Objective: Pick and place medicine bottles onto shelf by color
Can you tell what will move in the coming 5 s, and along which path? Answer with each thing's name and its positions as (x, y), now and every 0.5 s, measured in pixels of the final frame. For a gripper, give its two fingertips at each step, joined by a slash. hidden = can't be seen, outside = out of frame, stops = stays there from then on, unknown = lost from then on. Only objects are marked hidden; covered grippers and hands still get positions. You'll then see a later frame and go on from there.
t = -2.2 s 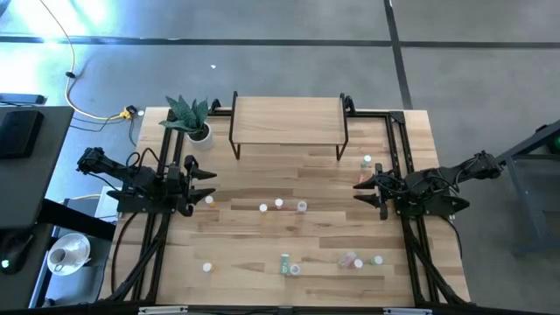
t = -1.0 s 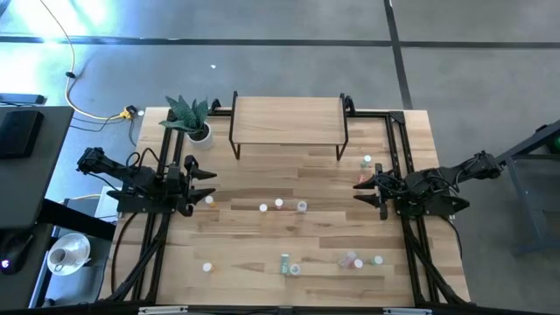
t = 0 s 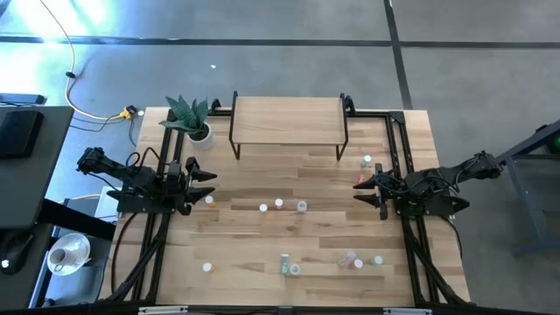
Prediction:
robot's left gripper: (217, 177)/(215, 189) (217, 177)/(215, 189) (212, 174)/(209, 187) (204, 151)/(206, 165) (215, 166)/(220, 179) (208, 179)/(215, 188) (206, 188)/(215, 196) (205, 193)/(214, 201) (204, 195)/(213, 203) (206, 197)/(211, 202) (207, 195)/(211, 199)

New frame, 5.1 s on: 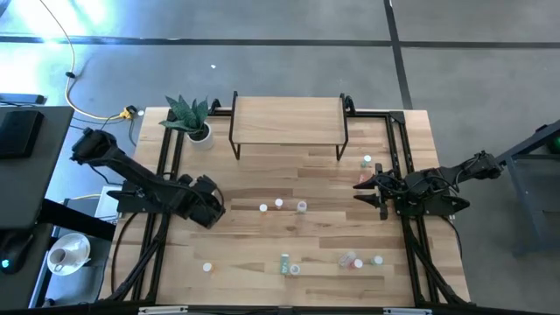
yellow medicine bottle with white cap: hidden (233, 158) (248, 112) hidden hidden hidden hidden hidden (260, 97) hidden hidden
robot's left gripper: (208, 191)/(213, 195) (233, 154)/(237, 159) (246, 100)/(250, 104) (246, 99)/(251, 102) (246, 102)/(251, 105) (242, 105)/(247, 107) (243, 105)/(248, 108) (242, 106)/(249, 110) (246, 103)/(255, 108) (260, 95)/(268, 101) (257, 96)/(263, 103)

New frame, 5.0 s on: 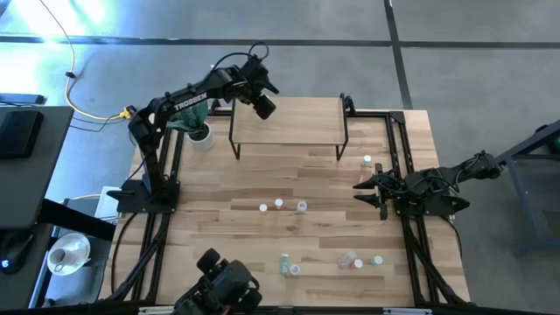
yellow medicine bottle with white cap: hidden hidden hidden (270, 102) (275, 130) (272, 166) (272, 177) (271, 175) (271, 174) (275, 176) (279, 178)
robot's left gripper: (257, 96)/(263, 103) (257, 100)/(263, 107) (259, 104)/(262, 108) (265, 108)/(267, 112) (273, 131)/(275, 135) (273, 171)/(272, 176) (273, 177)/(272, 183) (273, 175)/(272, 180) (273, 174)/(272, 180) (276, 177)/(276, 183) (281, 179)/(281, 184)
robot's right gripper: (353, 196)/(353, 188) (353, 196)/(353, 188) (353, 196)/(353, 188) (353, 196)/(353, 188) (353, 196)/(353, 188) (353, 196)/(353, 188) (353, 196)/(352, 188) (354, 189)/(354, 180) (353, 183)/(352, 170) (321, 184)/(322, 168) (290, 187)/(290, 170)

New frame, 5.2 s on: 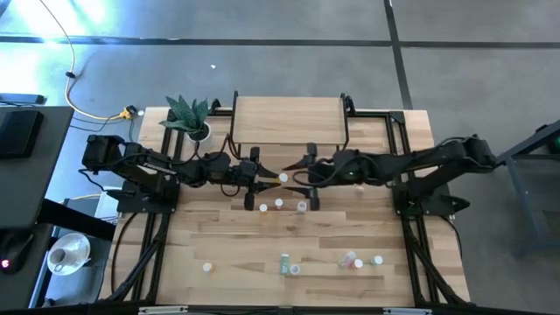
robot's left gripper: (281, 179)/(281, 184) (281, 179)/(281, 184) (281, 176)/(281, 181) (281, 174)/(281, 180) (280, 169)/(281, 182) stops
robot's right gripper: (282, 187)/(282, 171) (279, 184)/(279, 169) (279, 181)/(279, 173) (280, 181)/(280, 174) (282, 175)/(283, 169) (294, 144)/(296, 137) (313, 120)/(316, 113) (328, 108)/(333, 103) (326, 95)/(331, 92) (323, 105)/(327, 102) (323, 106)/(327, 102)

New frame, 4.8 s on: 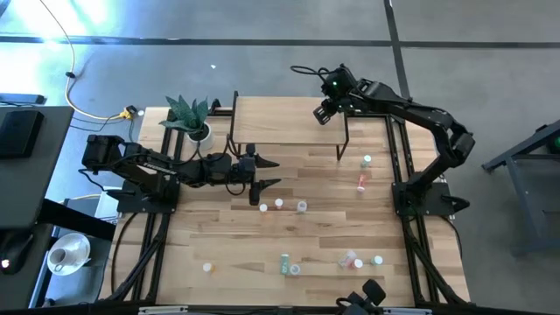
robot's left gripper: (279, 166)/(281, 179) (279, 166)/(281, 179) (279, 166)/(281, 179) (279, 168)/(280, 181) (281, 177)/(281, 190) (275, 189)/(274, 203) (278, 183)/(278, 197) (282, 193)/(281, 206) stops
robot's right gripper: (323, 106)/(327, 102) (322, 106)/(329, 101) (325, 102)/(333, 96) (336, 136)/(342, 127) (330, 164)/(333, 155) (325, 172)/(329, 163) stops

